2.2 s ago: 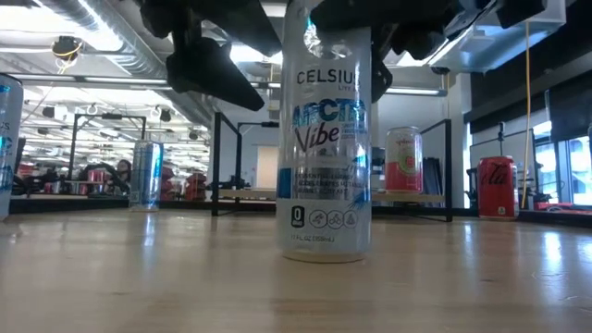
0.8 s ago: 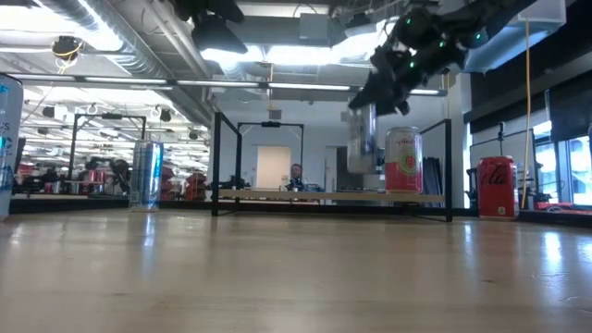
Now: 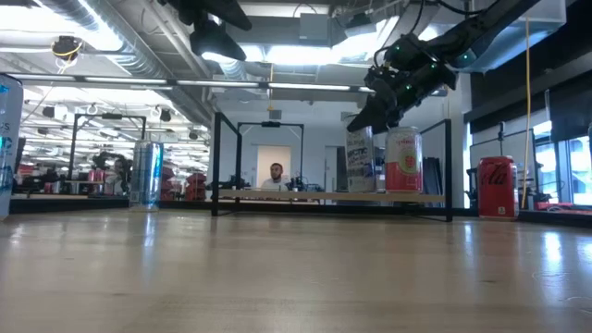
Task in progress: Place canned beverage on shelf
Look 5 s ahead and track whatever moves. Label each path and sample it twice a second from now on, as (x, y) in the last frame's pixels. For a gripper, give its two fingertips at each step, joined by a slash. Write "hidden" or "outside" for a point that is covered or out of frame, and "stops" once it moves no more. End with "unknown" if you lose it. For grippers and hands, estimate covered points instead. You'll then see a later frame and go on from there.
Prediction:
white Celsius can: (4, 147) (4, 147) (4, 147) (4, 147) (4, 147) (4, 147) (7, 144) (45, 129) (164, 125) (205, 153) (215, 153)
robot's left gripper: (247, 59)/(251, 30) (247, 59)/(251, 29) (224, 41)/outside (75, 65)/(73, 28) (27, 69)/(2, 35) outside (6, 125)/outside (66, 100)/(39, 81) (191, 112)/(173, 99) (229, 131)/(205, 116) (234, 79)/(209, 52)
robot's right gripper: (348, 130)/(353, 137) (347, 113)/(354, 123) (329, 40)/(332, 63) (310, 27)/(314, 53) (306, 43)/(312, 69) (306, 45)/(312, 70) (306, 46)/(313, 70) (306, 27)/(311, 58) (333, 43)/(334, 72) (354, 71)/(354, 96) (348, 67)/(347, 92)

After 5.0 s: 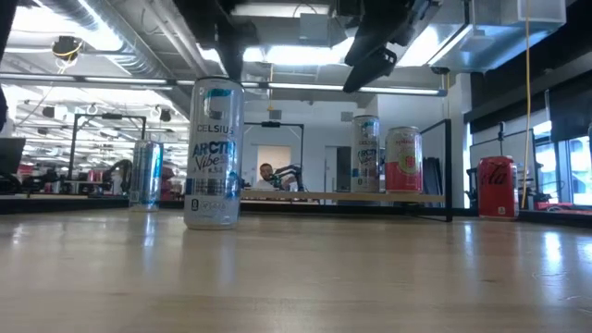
white Celsius can: (215, 153) (215, 153) (215, 153) (215, 153) (218, 153) (231, 147) (275, 108) (325, 110) (353, 134) (361, 150) (363, 150)
robot's left gripper: (234, 79)/(209, 52) (167, 41)/(155, 3) (163, 91)/(161, 53) (174, 120)/(174, 90) (181, 135)/(184, 114) (191, 133)/(198, 114) (186, 119)/(185, 86) (184, 114)/(181, 77) stops
robot's right gripper: (348, 67)/(347, 92) (299, 20)/(301, 54) (258, 9)/(264, 41) (232, 37)/(242, 69) (203, 60)/(219, 90) (208, 104)/(224, 123) (241, 58)/(247, 75) (322, 75)/(325, 82) (348, 124)/(351, 128) (350, 128)/(355, 133) (354, 116)/(361, 122)

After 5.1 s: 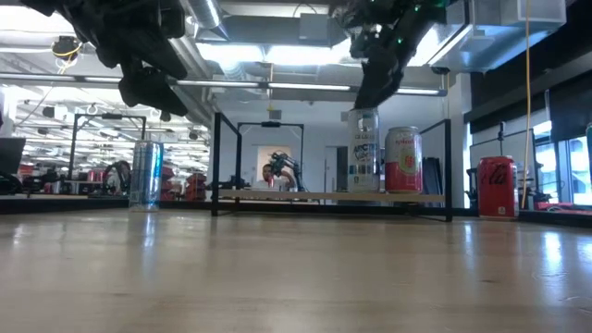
blue and silver Red Bull can: (590, 173) (590, 173) (590, 173) (590, 173) (590, 173) (590, 173) (590, 173) (582, 163) (501, 165) (416, 169) (359, 172)
robot's left gripper: (186, 114)/(185, 79) (188, 113)/(187, 77) (197, 103)/(196, 65) (198, 104)/(199, 67) (198, 104)/(200, 69) (199, 104)/(200, 69) (199, 104)/(200, 69) (199, 104)/(201, 68) (201, 101)/(203, 64) stops
robot's right gripper: (355, 108)/(362, 114) (325, 82)/(334, 88) (382, 59)/(379, 76) (499, 45)/(498, 65) (563, 90)/(560, 103) outside outside outside (447, 81)/(444, 93) (373, 124)/(370, 129) (369, 139)/(365, 143)

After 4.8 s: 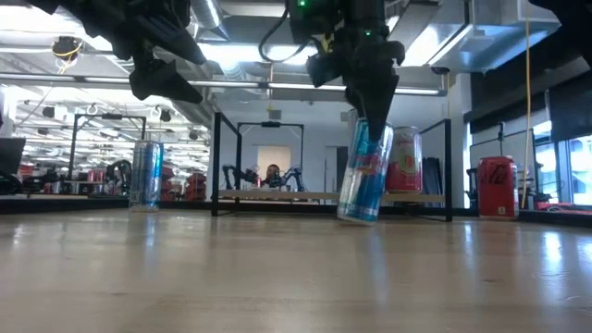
blue and silver Red Bull can: (365, 171) (359, 173) (359, 174) (359, 174) (354, 164) (332, 115) (320, 102) (319, 135) (317, 149) (318, 153) (318, 157)
robot's left gripper: (202, 101)/(205, 64) (203, 101)/(205, 65) (203, 101)/(206, 65) (203, 101)/(206, 66) (202, 102)/(205, 66) (203, 101)/(206, 66) (203, 101)/(206, 65) (204, 100)/(207, 64) (204, 100)/(207, 64) (204, 100)/(208, 64) (206, 75)/(213, 37)
robot's right gripper: (375, 139)/(372, 142) (358, 133)/(354, 142) (358, 69)/(353, 88) (366, 99)/(369, 118) (344, 134)/(353, 146) (333, 96)/(336, 105) (309, 72)/(313, 78) (311, 115)/(315, 118) (309, 133)/(313, 136) (307, 132)/(315, 136) (315, 92)/(323, 102)

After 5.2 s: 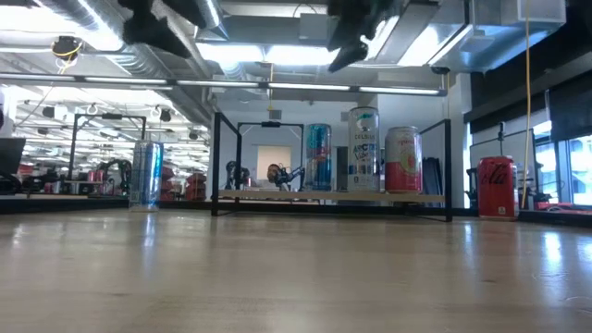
blue and silver Red Bull can: (146, 176) (146, 176) (146, 176) (146, 176) (151, 165) (155, 155) (160, 147) (162, 151) (165, 156) stops
robot's left gripper: (192, 58)/(206, 30) (145, 94)/(176, 89) (138, 136)/(171, 136) (135, 152)/(163, 153) (139, 139)/(148, 138) (169, 100)/(162, 87) (174, 123)/(154, 110) (182, 125)/(163, 113) (188, 112)/(164, 84) (167, 43)/(177, 0) (135, 23)/outside
robot's right gripper: (328, 54)/(331, 73) (373, 55)/(368, 74) (380, 71)/(371, 86) (373, 69)/(365, 83) stops

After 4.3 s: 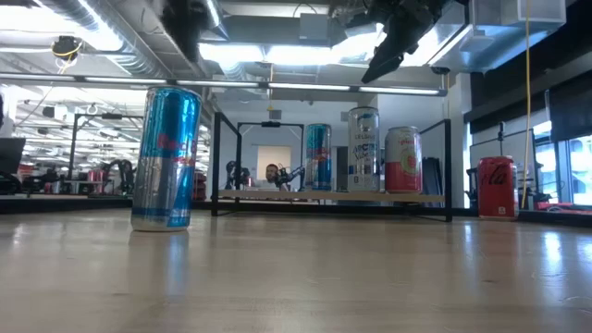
blue and silver Red Bull can: (166, 158) (166, 158) (166, 158) (166, 158) (166, 158) (226, 122) (284, 89) (313, 55) (326, 44) (327, 43) (319, 41)
robot's left gripper: (192, 63)/(182, 23) (147, 13)/outside (133, 49)/(174, 21) (163, 100)/(203, 87) (156, 133)/(187, 128) (226, 103)/(235, 92) (282, 68)/(291, 58) (306, 40)/(314, 26) (317, 29)/(324, 15) (321, 26)/(329, 12) (323, 23)/(331, 9)
robot's right gripper: (370, 67)/(364, 82) (371, 67)/(364, 83) (371, 68)/(364, 82) (371, 68)/(364, 82) (372, 69)/(364, 83) (386, 57)/(377, 69) (395, 46)/(389, 57) (385, 40)/(382, 55) (360, 46)/(359, 52) (352, 52)/(351, 56) (338, 60)/(337, 63)

